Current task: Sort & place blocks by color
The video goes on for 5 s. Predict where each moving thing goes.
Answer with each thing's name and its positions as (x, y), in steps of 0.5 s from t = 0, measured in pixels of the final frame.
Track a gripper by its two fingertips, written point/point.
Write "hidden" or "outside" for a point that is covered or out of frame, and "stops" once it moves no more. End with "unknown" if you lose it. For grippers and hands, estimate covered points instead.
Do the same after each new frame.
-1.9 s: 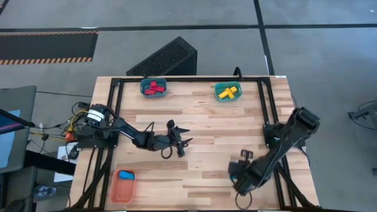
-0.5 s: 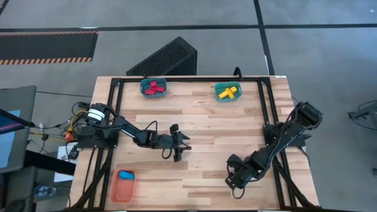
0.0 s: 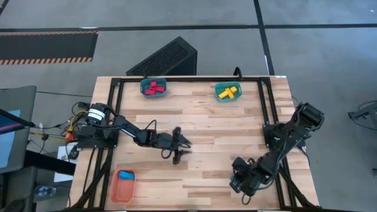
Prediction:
short blue block: (233, 178) (219, 164) (209, 163) (204, 163) (194, 159) (165, 155) (141, 164) (128, 171) hidden hidden hidden
long blue block: (127, 175) (127, 175) (127, 175) (127, 175) (127, 175) (127, 175) (125, 181) (121, 188) (120, 187) (121, 187) (122, 179)
orange tray: (123, 186) (123, 186) (123, 186) (123, 186) (123, 186) (123, 186) (120, 189) (115, 194) (113, 193) (113, 193) (115, 185)
robot's left gripper: (192, 144)/(192, 151) (196, 155)/(195, 163) (201, 155)/(200, 164) (204, 158)/(203, 167) (199, 159)/(199, 159) (163, 152)/(163, 152) (136, 163)/(136, 163) (122, 174)/(122, 174) (119, 179)/(119, 179) (112, 185)/(113, 187) (116, 166)/(117, 172)
robot's right gripper: (235, 177)/(235, 177) (223, 165)/(223, 165) (212, 163)/(212, 162) (205, 165)/(205, 165) (202, 163)/(202, 161) (203, 155)/(205, 152) (203, 156)/(205, 153) (201, 153)/(203, 150) (200, 155)/(201, 152) stops

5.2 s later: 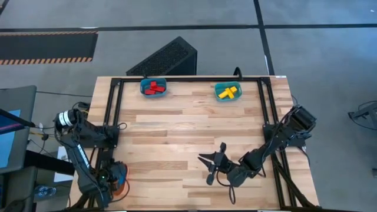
robot's left gripper: (116, 164)/(117, 170) (134, 158)/(135, 164) (148, 135)/(149, 137) (151, 114)/(151, 115) (139, 107)/(139, 107) (143, 114)/(143, 114) (143, 113)/(143, 113) (140, 107)/(140, 107) (143, 111)/(143, 111) (144, 113)/(144, 113) (145, 115)/(145, 115)
robot's right gripper: (198, 157)/(199, 154) (198, 152)/(199, 149) (188, 136)/(188, 135) (183, 120)/(183, 119) (198, 103)/(198, 103) (224, 105)/(224, 104) (233, 107)/(233, 107) (240, 104)/(240, 103) (239, 114)/(238, 113) (238, 118)/(237, 117) (236, 121)/(236, 120)

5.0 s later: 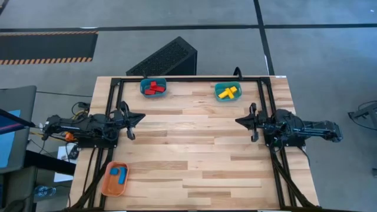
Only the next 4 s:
robot's left gripper: (145, 115)/(145, 115) (146, 119)/(146, 119) (148, 124)/(148, 124) stops

